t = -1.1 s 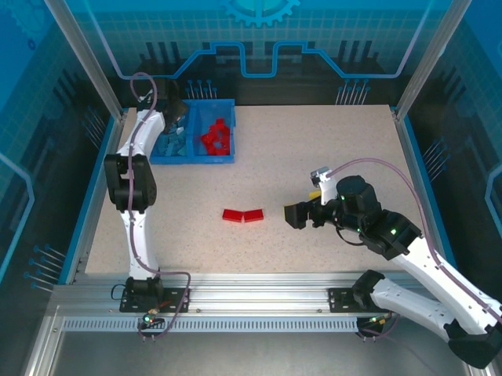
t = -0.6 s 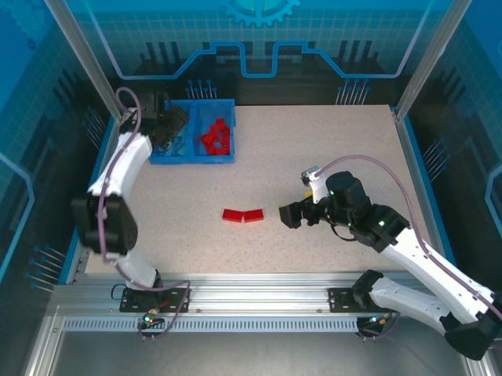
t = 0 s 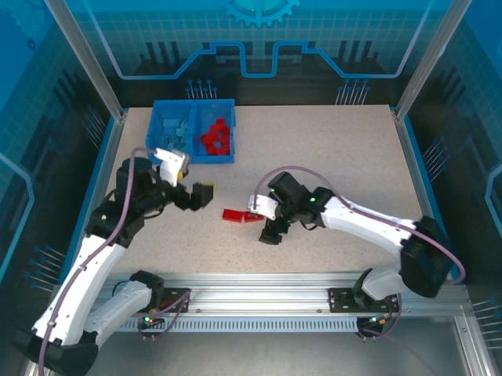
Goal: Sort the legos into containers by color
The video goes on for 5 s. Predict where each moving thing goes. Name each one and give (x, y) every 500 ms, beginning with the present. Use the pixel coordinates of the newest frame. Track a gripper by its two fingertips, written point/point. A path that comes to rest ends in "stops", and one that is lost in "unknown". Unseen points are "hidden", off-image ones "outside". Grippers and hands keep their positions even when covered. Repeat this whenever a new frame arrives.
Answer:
red lego brick: (253, 215) (253, 216) (255, 218) (255, 215) (247, 201) (228, 162) (213, 132) stops
robot's left gripper: (188, 172)/(213, 184) (204, 216)/(215, 242) (204, 214)/(215, 242) (202, 212)/(214, 239) (195, 206)/(211, 232) (162, 192)/(191, 204) (151, 190)/(182, 196) (149, 187)/(173, 178) (206, 215)/(218, 195) (225, 222)/(236, 207) (226, 223)/(232, 215)
robot's right gripper: (261, 234)/(267, 208) (252, 226)/(252, 206) (253, 223)/(253, 216) (257, 224)/(257, 216) (242, 198)/(244, 190) (208, 123)/(215, 120) (210, 134)/(220, 131) (214, 127)/(227, 121) (265, 207)/(285, 189) (268, 227)/(284, 204) (268, 229)/(283, 206)

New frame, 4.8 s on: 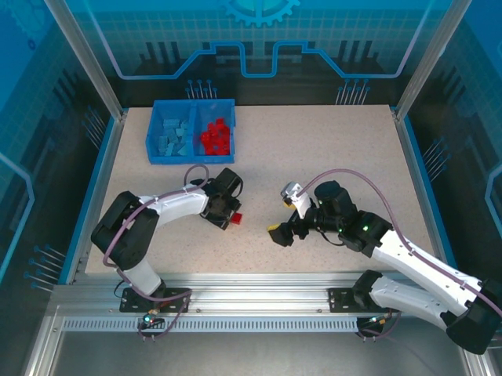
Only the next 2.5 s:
red lego brick: (232, 217) (224, 206) (214, 126) (209, 128) stops
robot's left gripper: (227, 223)/(234, 212) (220, 209)/(226, 202) (200, 119)/(208, 114) (202, 113)/(212, 109) (188, 115)/(205, 108) (179, 167)/(202, 166)
robot's right gripper: (269, 227)/(284, 205) (267, 231)/(282, 207) (266, 228)/(282, 204) (270, 229)/(287, 204) (274, 222)/(294, 199) (329, 189)/(361, 184)

